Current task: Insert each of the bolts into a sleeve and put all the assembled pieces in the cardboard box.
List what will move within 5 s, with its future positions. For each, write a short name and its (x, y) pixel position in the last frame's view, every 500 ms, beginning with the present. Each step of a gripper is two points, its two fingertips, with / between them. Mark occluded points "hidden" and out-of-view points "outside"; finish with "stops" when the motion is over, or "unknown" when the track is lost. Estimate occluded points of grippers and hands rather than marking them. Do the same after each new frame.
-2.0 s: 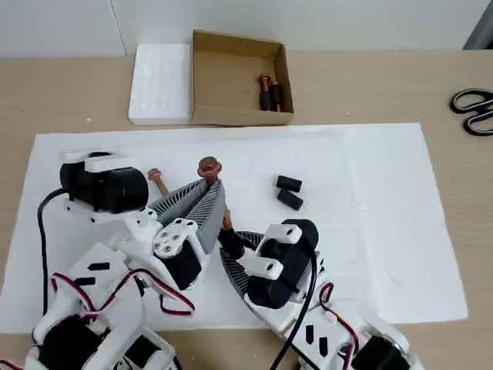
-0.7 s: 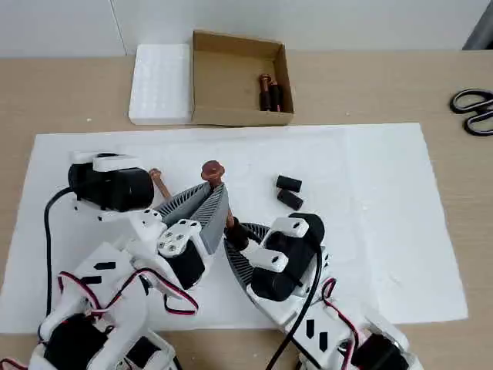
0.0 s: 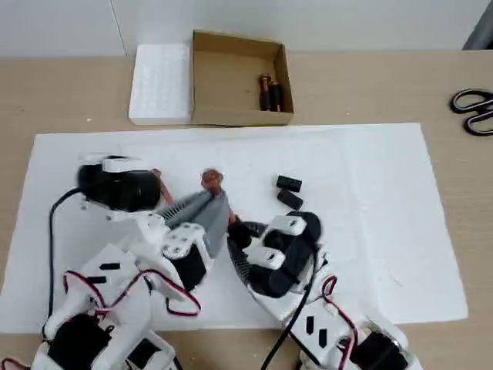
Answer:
copper bolt: (221, 200) (230, 213) (234, 220) (238, 223) (242, 226) (246, 228) (246, 228) (247, 228) (247, 227) (258, 222) (281, 210)
black sleeve: (239, 234) (243, 229) (246, 230) (246, 230) (246, 230) (246, 230) (247, 230) (248, 230) (247, 228) (258, 223) (281, 211)
left gripper: (208, 190)/(223, 191) (215, 206)/(233, 206) (220, 214)/(237, 214) (224, 215)/(245, 217) (228, 217)/(253, 220) (231, 218)/(260, 224) (230, 216)/(259, 223) (230, 213)/(259, 219) (221, 198)/(254, 204) (187, 181)/(224, 185) (154, 183)/(161, 181)
right gripper: (229, 237)/(246, 223) (233, 233)/(250, 219) (236, 234)/(253, 220) (236, 233)/(253, 218) (237, 232)/(254, 217) (238, 231)/(254, 215) (239, 231)/(254, 215) (239, 231)/(254, 213) (238, 229)/(255, 214) (245, 222)/(264, 208) (268, 209)/(289, 197)

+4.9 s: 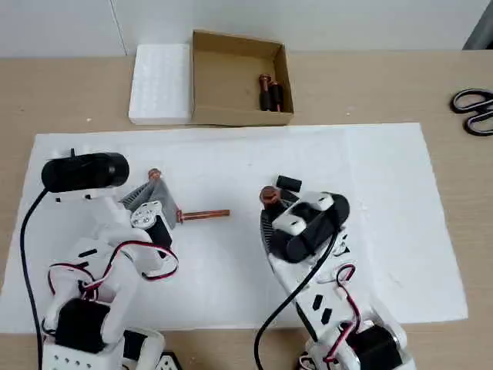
copper bolt: (275, 212) (303, 203) (317, 183) (309, 147) (301, 112) (289, 94) (277, 77) (253, 82) (247, 88) (250, 90) (253, 90)
black sleeve: (275, 213) (303, 203) (317, 183) (309, 147) (301, 112) hidden hidden hidden hidden hidden hidden
left gripper: (153, 180)/(160, 178) (158, 193)/(165, 192) (161, 203)/(168, 202) (162, 206)/(169, 206) (163, 210)/(170, 210) (158, 209)/(165, 209) (154, 209)/(160, 208) (153, 209)/(159, 208) (153, 209)/(159, 208) (152, 213)/(159, 212) (150, 215)/(157, 214)
right gripper: (263, 211)/(283, 197) (292, 202)/(312, 195) (306, 183)/(327, 180) (299, 150)/(319, 145) (292, 116)/(311, 111) (280, 100)/(298, 95) (267, 83)/(285, 79) (244, 88)/(261, 84) (238, 93)/(255, 89) (236, 92)/(259, 83) (240, 91)/(269, 77)

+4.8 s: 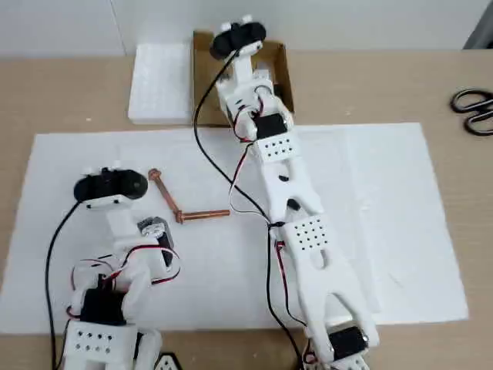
left gripper: (151, 217)/(158, 217) (150, 212)/(157, 211) (148, 206)/(156, 205) stops
right gripper: (233, 89)/(263, 74) (249, 92)/(278, 81) (265, 95)/(292, 89) (272, 133)/(293, 124) (281, 155)/(294, 140) (283, 158)/(294, 142) (283, 159)/(294, 142) (285, 174)/(296, 156) (292, 189)/(303, 170) (313, 187)/(324, 168) (309, 195)/(321, 175)

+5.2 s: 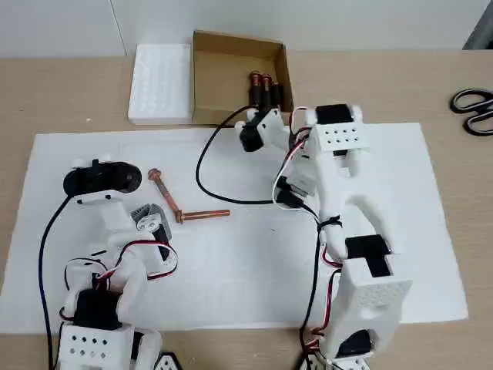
black sleeve: (289, 183) hidden hidden hidden hidden hidden (288, 193) (285, 196) (280, 196) stops
black sleeve: (290, 200) (290, 200) (267, 233) (260, 242) (257, 246) (257, 246) (257, 246) (258, 245) (259, 243) stops
right gripper: (300, 197)/(313, 177) (295, 201)/(308, 182) (292, 202)/(306, 183) (293, 198)/(305, 180) (289, 193)/(301, 177) (284, 192)/(297, 175) (282, 195)/(293, 177) (278, 202)/(288, 183) (275, 203)/(285, 186) stops

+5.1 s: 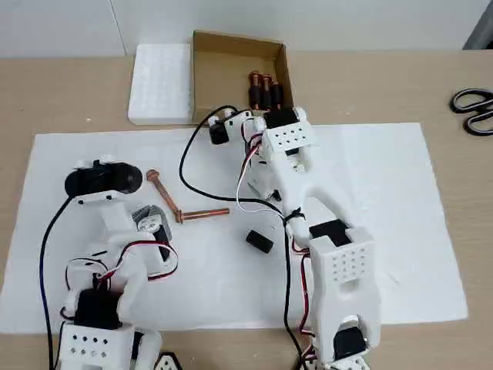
black sleeve: (277, 194) (277, 194) (274, 177) hidden hidden hidden hidden hidden hidden hidden hidden
left gripper: (149, 206)/(156, 205) (149, 206)/(156, 205) (149, 206)/(156, 205) (145, 188)/(154, 187) (142, 171)/(153, 170) (140, 160)/(152, 159) (143, 176)/(152, 175) (148, 185)/(157, 184) (154, 184)/(170, 177) (151, 183)/(172, 174) (149, 183)/(170, 174)
right gripper: (272, 200)/(281, 187) (272, 200)/(281, 187) (270, 183)/(279, 170) (304, 206)/(315, 195) (338, 230)/(351, 220) (366, 252)/(380, 243) (367, 267)/(382, 258) (368, 273)/(383, 264) stops

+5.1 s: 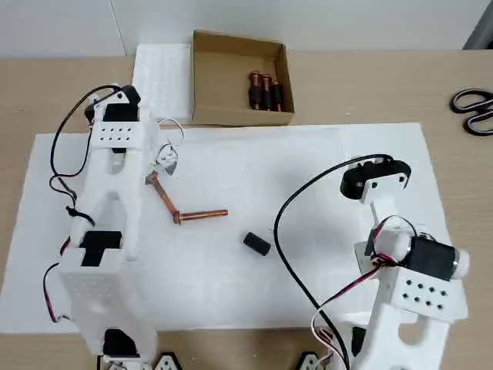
copper bolt: (163, 193) (163, 193) (163, 193) (163, 193) (164, 197) (159, 180) (165, 139) (184, 110) (196, 83) (179, 73) (133, 85)
left gripper: (149, 183)/(170, 174) (149, 190)/(171, 183) (140, 189)/(161, 180) (145, 187)/(166, 178) (148, 192)/(165, 186) (146, 173)/(158, 168) (153, 134)/(165, 128) (172, 101)/(184, 95) (184, 69)/(196, 62) (158, 53)/(180, 46) (102, 68)/(134, 59)
right gripper: (367, 273)/(381, 264) (367, 273)/(381, 264) (367, 273)/(381, 264) (367, 273)/(381, 264) (367, 273)/(381, 264) (368, 270)/(383, 261) (371, 261)/(387, 253) (370, 257)/(388, 251) (366, 260)/(386, 256) (325, 235)/(345, 229) (287, 205)/(309, 197)

